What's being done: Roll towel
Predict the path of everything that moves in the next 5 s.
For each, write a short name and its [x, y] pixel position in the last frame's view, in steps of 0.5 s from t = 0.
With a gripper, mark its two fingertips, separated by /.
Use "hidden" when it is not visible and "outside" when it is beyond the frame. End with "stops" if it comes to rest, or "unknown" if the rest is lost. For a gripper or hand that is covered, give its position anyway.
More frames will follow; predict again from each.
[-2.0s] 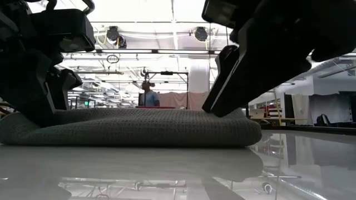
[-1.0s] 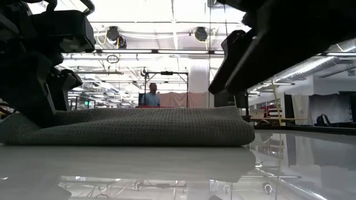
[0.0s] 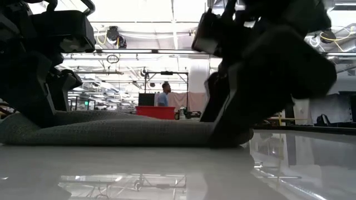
gray waffle-weave towel: [123, 130] [117, 126] [114, 124] [119, 125] [126, 126] [136, 120] [148, 110] [160, 103] [168, 109] [176, 114] [176, 114]
robot's left gripper: [65, 131]/[51, 131] [53, 89]/[39, 83] [63, 45]/[20, 10] [72, 120]/[35, 124] [65, 129]/[53, 131] [38, 105]/[36, 104] [51, 82]/[50, 79] [80, 80]/[80, 77] [83, 115]/[83, 113] [100, 110]/[101, 108] [101, 110]/[102, 108]
robot's right gripper: [213, 143]/[200, 134] [210, 148]/[199, 142] [211, 149]/[201, 143] [209, 148]/[201, 143] [207, 140]/[205, 139] [218, 134]/[217, 134] [246, 103]/[244, 106] [248, 87]/[243, 96] [250, 72]/[240, 96] [270, 32]/[256, 63] [280, 75]/[262, 96]

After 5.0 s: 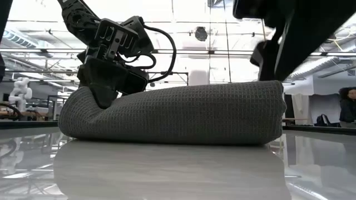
gray waffle-weave towel: [176, 114] [181, 107] [173, 110] [165, 112] [155, 112] [151, 115] [159, 117] [164, 117] [161, 110] [154, 92] [152, 110]
robot's left gripper: [101, 110]/[102, 108] [103, 109]/[104, 107] [86, 103]/[87, 100] [65, 107]/[66, 104] [78, 101]/[78, 99] [78, 113]/[78, 111] [96, 117]/[97, 115] [98, 117]/[99, 115] [101, 119]/[101, 117] [92, 76]/[92, 73] [84, 91]/[84, 88]
robot's right gripper: [280, 75]/[262, 96] [270, 86]/[270, 87] [269, 85]/[269, 86] [256, 98]/[256, 98] [259, 100]/[259, 101] [257, 97]/[257, 101] [256, 75]/[251, 91] [248, 65]/[238, 77] [249, 81]/[241, 92] [255, 67]/[255, 68] [260, 95]/[260, 96]

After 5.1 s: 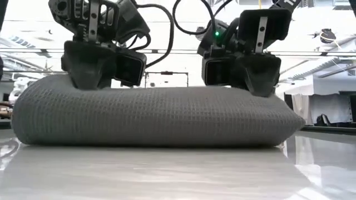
gray waffle-weave towel: [152, 115] [150, 126] [152, 125] [152, 125] [146, 126] [123, 121] [121, 121] stops
robot's left gripper: [80, 100]/[80, 98] [78, 145]/[78, 143] [77, 145]/[77, 144] [77, 146]/[77, 144] [77, 138]/[78, 134] [61, 120]/[66, 92] [69, 107]/[73, 79] [90, 84]/[84, 68] [63, 119]/[62, 118] [82, 74]/[81, 71] [65, 113]/[63, 112]
robot's right gripper: [259, 101]/[259, 102] [252, 127]/[252, 129] [258, 95]/[256, 112] [222, 79]/[222, 81] [208, 134]/[208, 134] [200, 130]/[200, 130] stops

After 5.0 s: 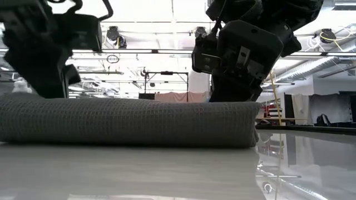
gray waffle-weave towel: [120, 122] [126, 123] [128, 123] [126, 123] [124, 123] [123, 119] [123, 117] [129, 119] [135, 121] [148, 111] [161, 104]
robot's left gripper: [65, 113]/[63, 112] [70, 131]/[68, 130] [69, 131]/[67, 130] [61, 132]/[59, 131] [64, 132]/[63, 131] [79, 111]/[79, 109] [72, 23]/outside [70, 103]/[18, 88] [68, 127]/[54, 125] [45, 87]/[40, 80] [64, 108]/[63, 101]
robot's right gripper: [201, 130]/[201, 130] [202, 122]/[202, 122] [239, 32]/[231, 52] [226, 75]/[214, 96] [229, 119]/[220, 125] [226, 135]/[221, 138] [226, 136]/[223, 138] [226, 137]/[223, 139] [225, 137]/[224, 138] [247, 120]/[246, 121] [262, 83]/[260, 87]

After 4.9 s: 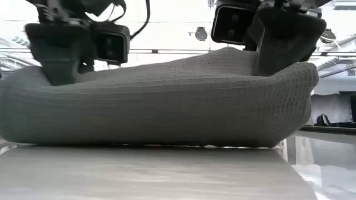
gray waffle-weave towel: [158, 103] [173, 105] [189, 108] [196, 111] [190, 116] [188, 118] [184, 122] [181, 119] [179, 119] [174, 121] [176, 122]
robot's left gripper: [63, 99]/[61, 92] [90, 92]/[90, 87] [100, 112]/[100, 108] [102, 116]/[104, 111] [111, 115]/[113, 111] [112, 119]/[114, 115] [116, 124]/[120, 115] [128, 88]/[137, 58] [134, 55]/[131, 35] [154, 82]/[154, 76] [147, 132]/[148, 129]
robot's right gripper: [261, 83]/[259, 86] [276, 81]/[274, 85] [279, 68]/[271, 91] [309, 44]/[293, 82] [242, 40]/[241, 45] [233, 98]/[233, 98] [229, 127]/[229, 127] [229, 128]/[229, 128] [228, 126]/[228, 126] [223, 123]/[223, 123] [220, 90]/[220, 90]

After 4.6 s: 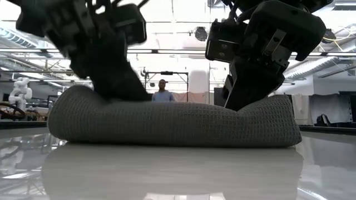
gray waffle-weave towel: [173, 121] [177, 123] [181, 124] [182, 126] [179, 127] [177, 127] [181, 122] [184, 125] [184, 124] [189, 124] [191, 127]
robot's left gripper: [149, 105]/[148, 101] [147, 132]/[147, 130] [153, 127]/[153, 125] [160, 122]/[161, 120] [133, 103]/[132, 101] [121, 100]/[120, 96] [143, 91]/[143, 87] [134, 136]/[134, 134] [140, 135]/[141, 134] [149, 129]/[149, 127] [153, 127]/[153, 126]
robot's right gripper: [223, 123]/[223, 123] [216, 67]/[216, 67] [189, 64]/[189, 64] [181, 116]/[181, 116] [183, 125]/[183, 125] [183, 105]/[183, 105] [177, 100]/[177, 100] [185, 131]/[185, 131] [220, 107]/[220, 107] [221, 73]/[221, 73] [232, 131]/[232, 131]

